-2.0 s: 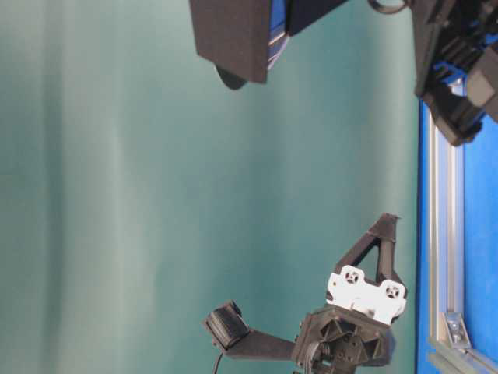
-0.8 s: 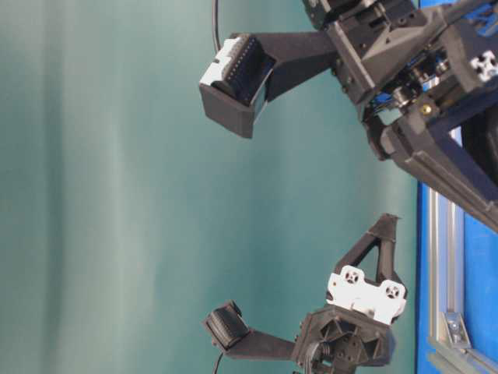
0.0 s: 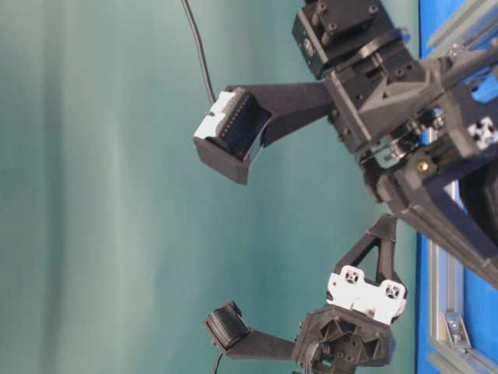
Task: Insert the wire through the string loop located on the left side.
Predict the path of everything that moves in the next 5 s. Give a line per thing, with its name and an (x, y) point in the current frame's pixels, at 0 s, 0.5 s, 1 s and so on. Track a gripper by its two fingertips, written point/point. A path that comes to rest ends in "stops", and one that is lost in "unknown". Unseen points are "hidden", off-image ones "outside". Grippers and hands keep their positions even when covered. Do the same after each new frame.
left gripper: (388, 214)/(392, 216) (388, 214)/(392, 216) (388, 214)/(392, 216) (388, 214)/(392, 216) (388, 214)/(392, 216) (388, 214)/(392, 216) (391, 217)/(395, 218) (399, 227)/(403, 229) (396, 309)/(401, 311) outside outside

